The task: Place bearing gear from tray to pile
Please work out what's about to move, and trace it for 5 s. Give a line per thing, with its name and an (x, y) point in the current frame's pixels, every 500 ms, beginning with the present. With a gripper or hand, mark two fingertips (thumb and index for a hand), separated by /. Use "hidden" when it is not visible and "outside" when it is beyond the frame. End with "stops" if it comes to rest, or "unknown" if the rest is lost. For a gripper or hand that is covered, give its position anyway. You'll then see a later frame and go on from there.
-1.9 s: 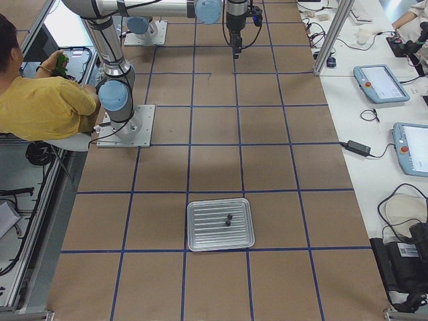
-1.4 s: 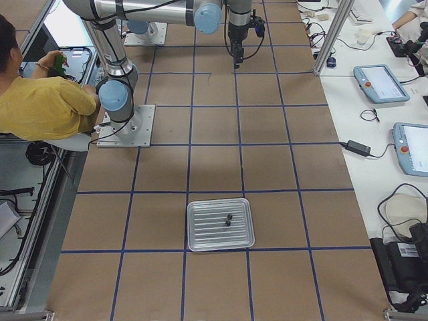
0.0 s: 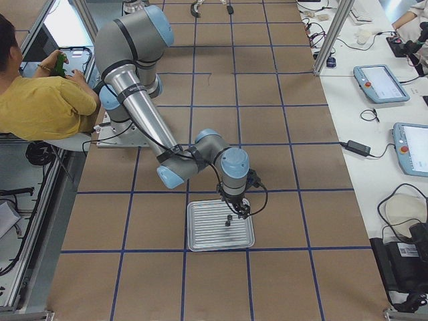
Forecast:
small black bearing gear: (230, 217) (230, 217) (230, 217) (230, 217) (233, 207) (241, 185) (248, 163) (248, 127) (234, 82) (218, 66) hidden
hand on the left: (60, 58)/(64, 52) (59, 56)/(63, 51) (59, 55)/(62, 49) (55, 55)/(56, 48) (51, 54)/(49, 46) outside outside outside outside outside outside
robot's right gripper: (225, 201)/(240, 217) (224, 211)/(241, 225) (223, 212)/(239, 224) (224, 213)/(238, 224) (227, 217)/(234, 222) (229, 217)/(233, 220) (240, 188)/(244, 192) (249, 121)/(252, 124) (231, 73)/(232, 76) (217, 65)/(217, 68) (225, 63)/(226, 71)

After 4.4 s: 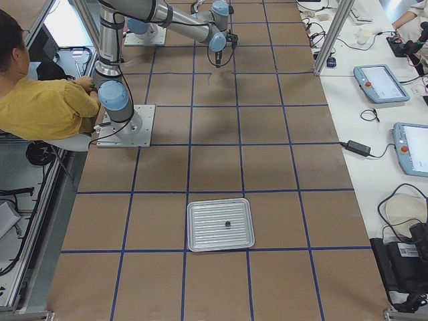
small black bearing gear: (218, 66) hidden hidden hidden hidden (219, 68) (219, 68) (219, 68) (219, 68) (222, 60) (234, 32)
small black bearing gear: (228, 223) (228, 223) (228, 223) (228, 223) (228, 223) (228, 223) hidden hidden hidden hidden (245, 195)
robot's left gripper: outside outside (231, 6)/(232, 13) (230, 31)/(229, 40) (227, 48)/(224, 58) (224, 58)/(221, 67) (222, 61)/(219, 69) (221, 62)/(219, 69) (220, 64)/(218, 67) (222, 59)/(221, 62) (235, 29)/(235, 31)
robot's right gripper: (218, 64)/(218, 67) (221, 63)/(222, 69) (238, 80)/(242, 92) (236, 135)/(239, 152) (226, 195)/(230, 214) (229, 217)/(235, 236) (226, 216)/(232, 234) (226, 217)/(231, 233) (227, 220)/(230, 231) (228, 223)/(229, 228) (238, 198)/(239, 203)

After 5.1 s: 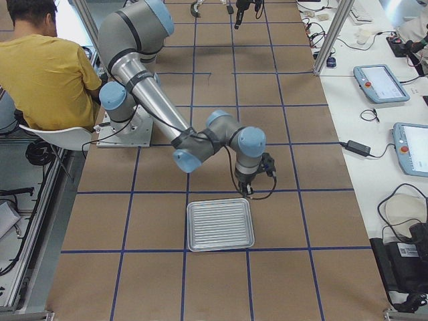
small black bearing gear: (245, 195) (237, 139) (229, 84) (225, 58) (223, 60) stops
robot's left gripper: (236, 25)/(236, 27) (235, 4)/(235, 6) outside outside (214, 0)/(214, 2) (215, 3)/(216, 4) outside/(216, 4) outside/(230, 3) (236, 17)/(237, 25) (230, 37)/(231, 46) (226, 46)/(226, 55)
robot's right gripper: (241, 189)/(242, 194) (246, 112)/(247, 116) (233, 61)/(233, 64) (222, 57)/(221, 60) (230, 55)/(229, 64) (237, 47)/(238, 61) (222, 40)/(225, 54) (225, 35)/(228, 49) (235, 37)/(240, 50) (232, 42)/(236, 54) (233, 41)/(237, 54)

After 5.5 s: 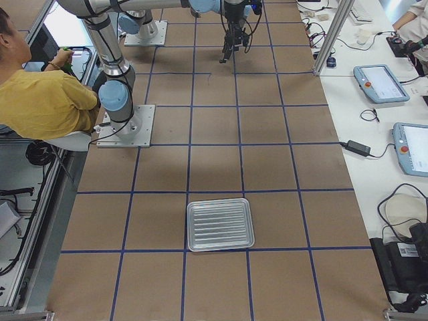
robot's left gripper: (223, 50)/(224, 60) (222, 53)/(222, 60) (221, 53)/(221, 60) (220, 56)/(220, 58) (225, 45)/(226, 47) (228, 12)/(228, 14) (221, 0)/(221, 2) (217, 3)/(217, 5) (216, 4)/(216, 6) stops

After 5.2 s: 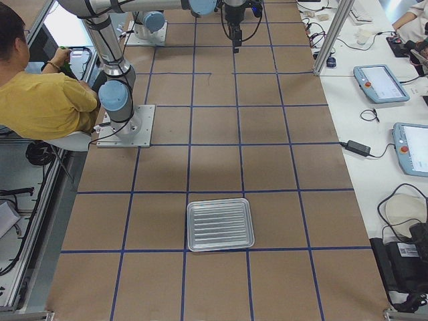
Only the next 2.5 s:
robot's left gripper: (215, 4)/(215, 8) outside/(222, 4) outside outside outside outside

